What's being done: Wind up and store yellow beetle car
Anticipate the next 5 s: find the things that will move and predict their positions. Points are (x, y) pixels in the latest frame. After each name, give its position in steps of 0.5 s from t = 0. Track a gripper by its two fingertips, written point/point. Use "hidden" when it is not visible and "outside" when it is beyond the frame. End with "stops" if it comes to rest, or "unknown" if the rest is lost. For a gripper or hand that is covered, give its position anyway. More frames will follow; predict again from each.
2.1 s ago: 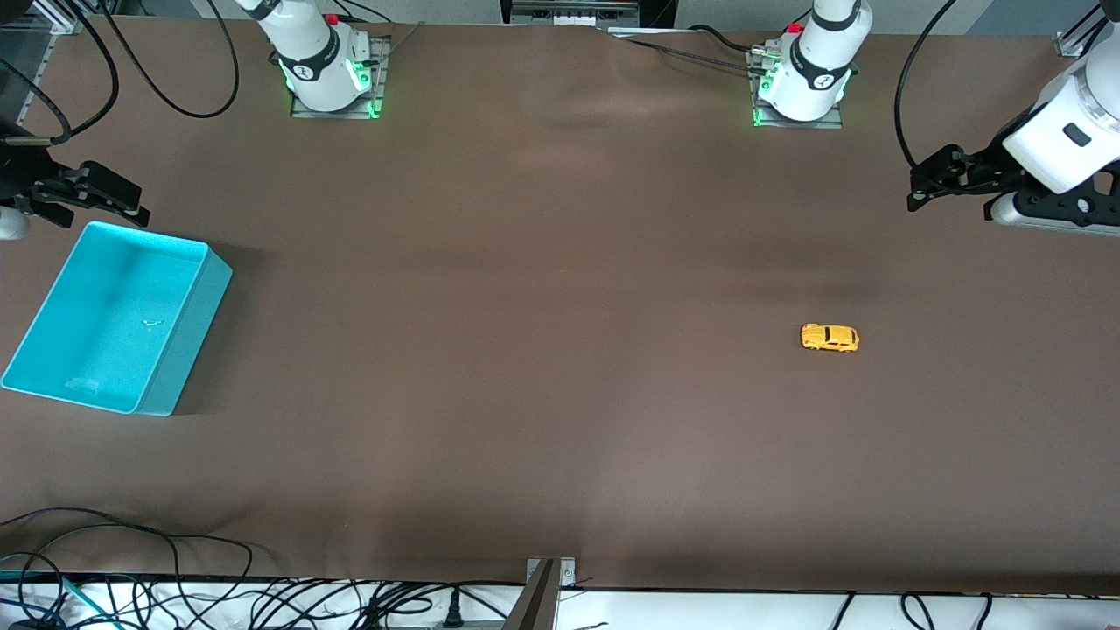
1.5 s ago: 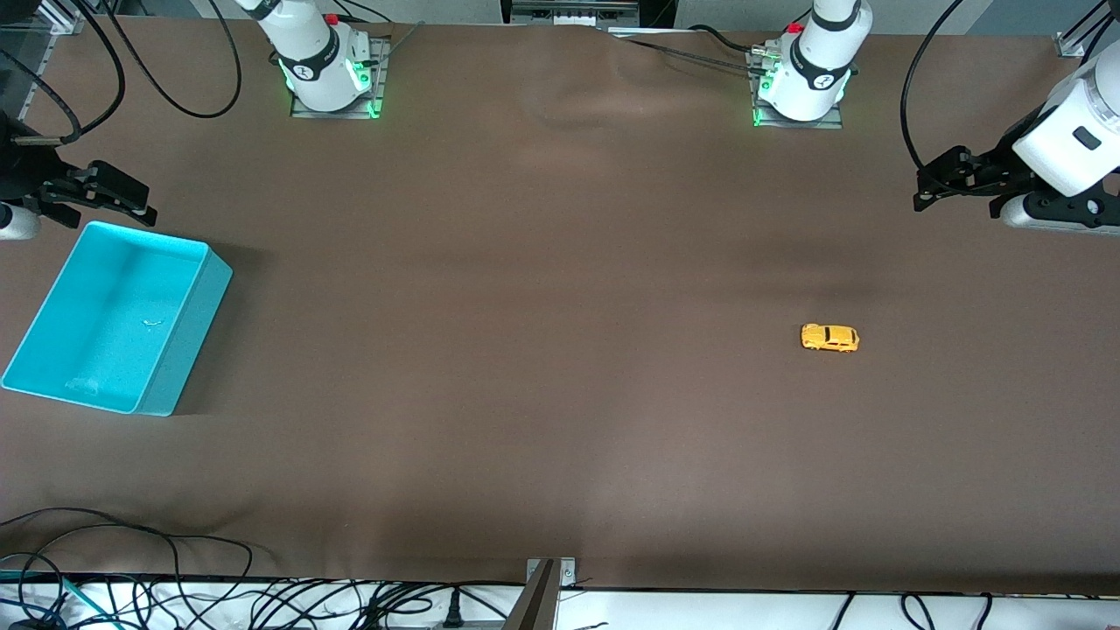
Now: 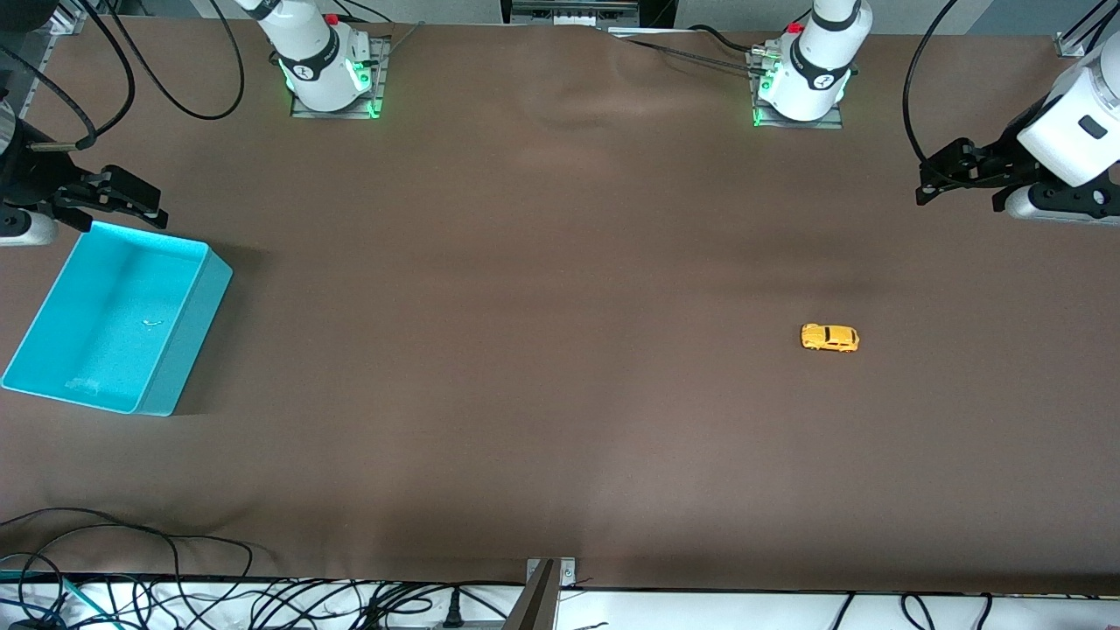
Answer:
robot's left gripper: (921, 197)/(991, 203) (921, 192)/(990, 197) (924, 177)/(994, 182) (919, 178)/(988, 184) (920, 178)/(988, 184) (926, 180)/(994, 184) (920, 183)/(988, 187) (919, 186)/(986, 190) (902, 207)/(966, 222) (879, 242)/(927, 277) (862, 276)/(886, 324)
robot's right gripper: (92, 225)/(161, 222) (94, 227)/(163, 224) (95, 227)/(163, 224) (95, 227)/(163, 224) (100, 230)/(168, 227) (105, 232)/(172, 228) (105, 232)/(172, 228) (109, 235)/(176, 231) (113, 236)/(180, 233) stops

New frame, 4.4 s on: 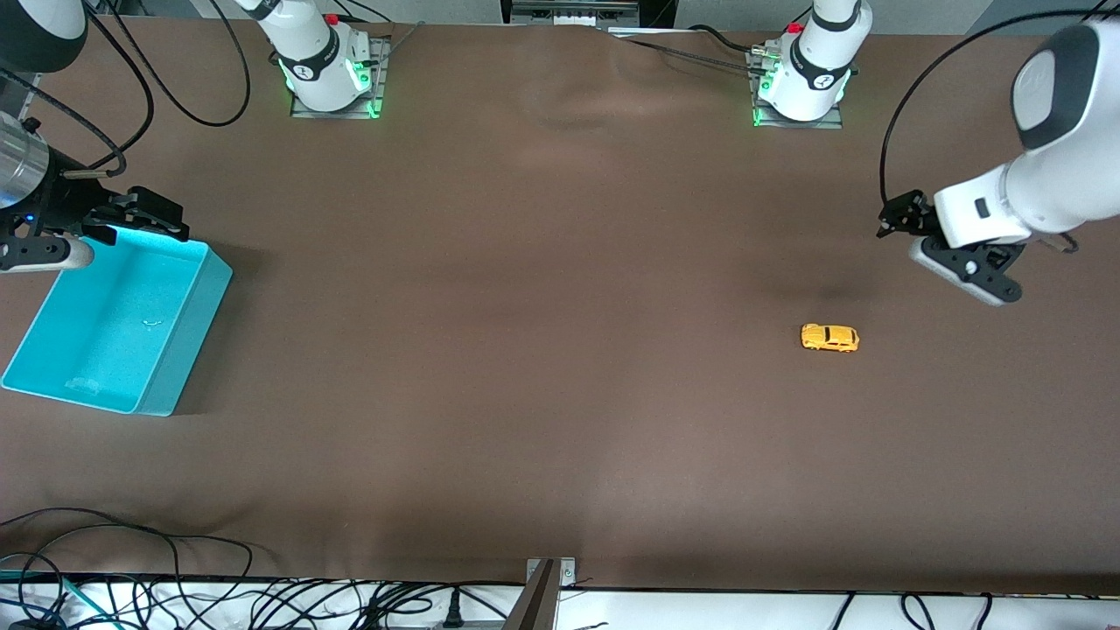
yellow beetle toy car: (829, 338) (829, 338) (829, 338) (829, 338) (826, 335) (811, 329) (785, 324) (780, 321) (792, 320) (859, 322) (877, 322)
robot's left gripper: (885, 231)/(938, 261) (865, 271)/(895, 317) (860, 301)/(868, 348) (838, 308)/(843, 351) (830, 318)/(833, 343) (825, 324)/(826, 345) (792, 316)/(792, 337) (783, 310)/(782, 330) (798, 311)/(798, 332) (869, 313)/(871, 334) (885, 314)/(886, 334)

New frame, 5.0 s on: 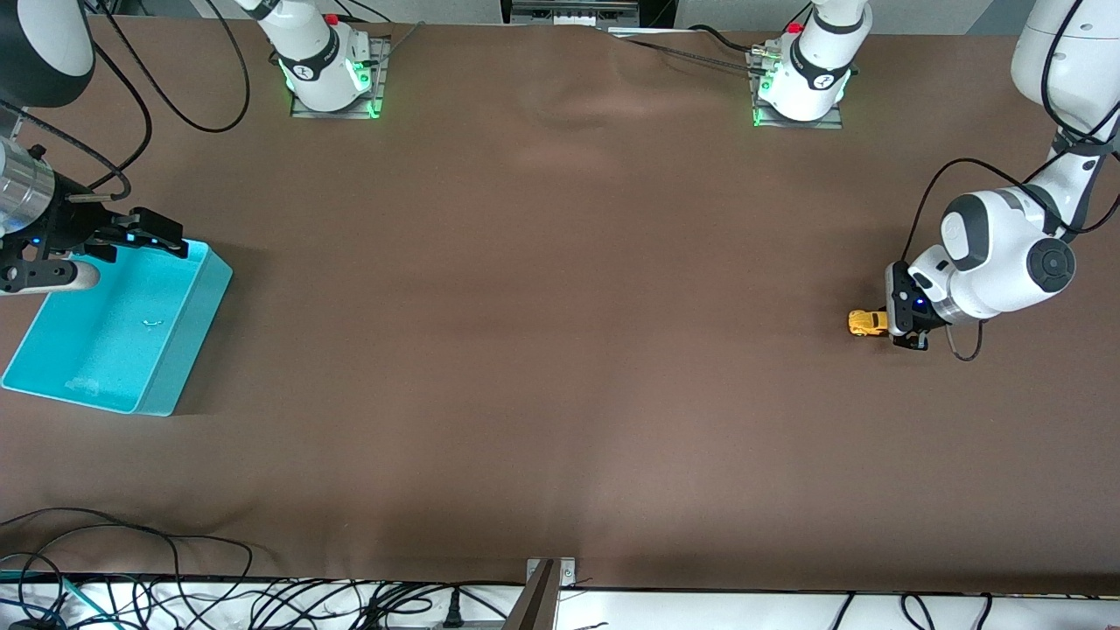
yellow beetle toy car: (877, 322) (871, 322) (817, 321) (655, 317) (382, 318) (279, 325) (254, 327) stops
robot's left gripper: (885, 314)/(886, 334) (885, 314)/(886, 334) (894, 301)/(895, 343) (908, 288)/(913, 336) (899, 283)/(909, 335) (880, 278)/(899, 329) (864, 280)/(908, 319) (883, 244)/(946, 267) (907, 209)/(977, 224) stops
robot's right gripper: (117, 256)/(181, 251) (118, 257)/(184, 251) (115, 257)/(181, 252) (116, 257)/(182, 252) (116, 257)/(182, 252) (111, 257)/(177, 253) (119, 260)/(183, 256) (134, 269)/(195, 264) (160, 298)/(219, 284) (181, 328)/(233, 297) (193, 334)/(235, 295)

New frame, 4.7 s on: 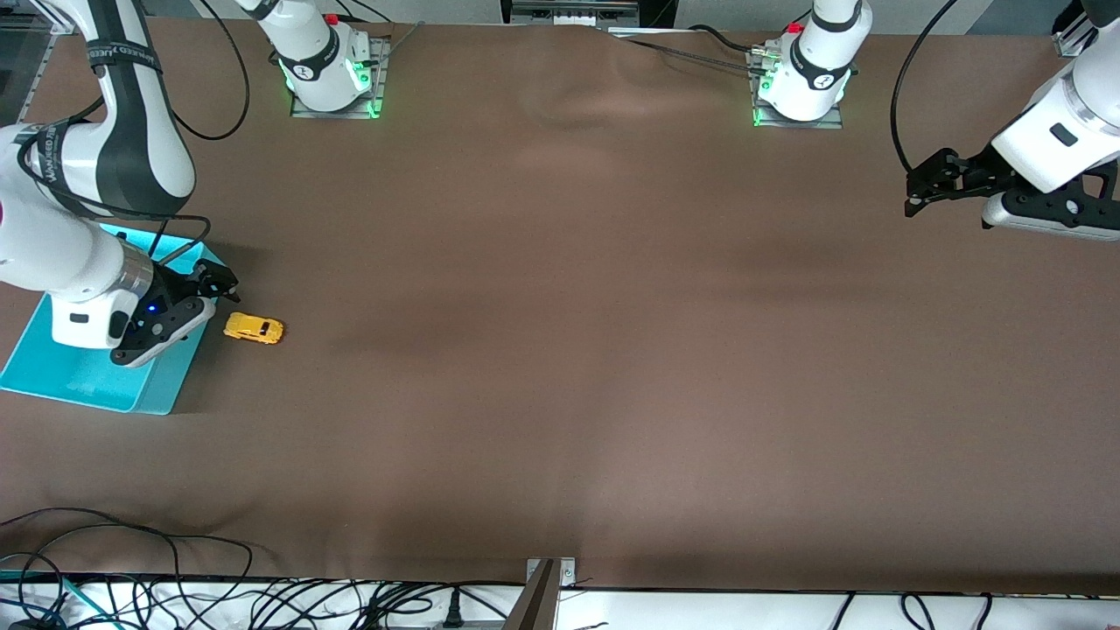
yellow beetle toy car: (254, 327) (254, 327) (254, 327) (254, 327) (254, 327) (254, 327) (254, 327) (254, 328) (251, 340) (205, 340) (171, 328)
robot's right gripper: (184, 332)/(232, 298) (195, 333)/(235, 293) (205, 335)/(239, 293) (211, 340)/(241, 296) (226, 346)/(248, 301) (241, 347)/(258, 303) (250, 349)/(264, 305) (257, 340)/(264, 318) (255, 354)/(262, 329) (205, 354)/(213, 327) (143, 339)/(152, 313)

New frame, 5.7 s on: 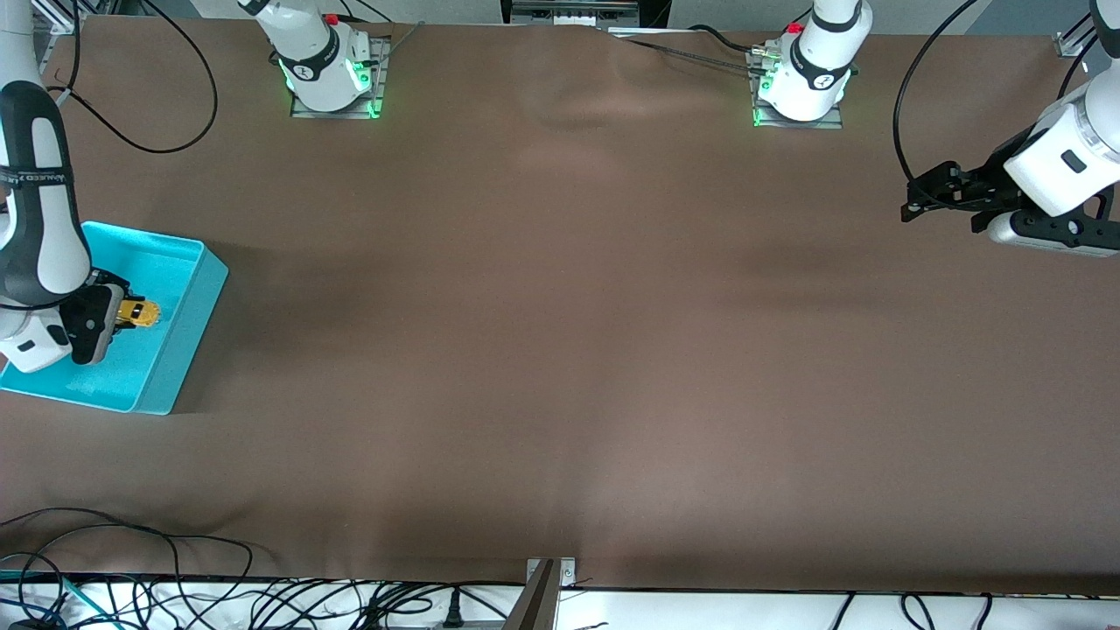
robot's right gripper: (131, 323)/(139, 299) (136, 317)/(143, 293) (147, 319)/(154, 297) (146, 325)/(156, 292) (127, 334)/(141, 290) (89, 322)/(115, 276) (94, 306)/(134, 266) (118, 287)/(170, 264) (141, 276)/(199, 265) (132, 252)/(197, 244) (99, 221)/(167, 220)

